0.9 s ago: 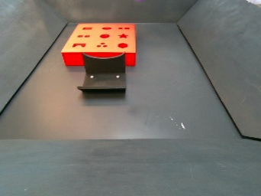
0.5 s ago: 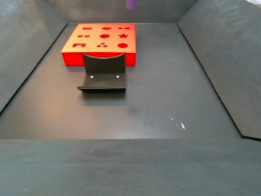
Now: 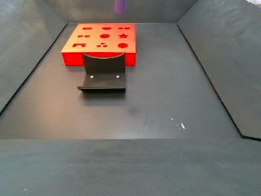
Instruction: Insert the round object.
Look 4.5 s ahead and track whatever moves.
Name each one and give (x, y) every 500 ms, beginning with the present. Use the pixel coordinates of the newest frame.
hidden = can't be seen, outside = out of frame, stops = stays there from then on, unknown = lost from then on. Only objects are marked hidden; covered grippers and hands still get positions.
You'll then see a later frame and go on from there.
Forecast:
purple cylindrical peg: (120, 7) (113, 10) (106, 15) (104, 17) (102, 18) (101, 18) (103, 18) (104, 19) (105, 20) (106, 21)

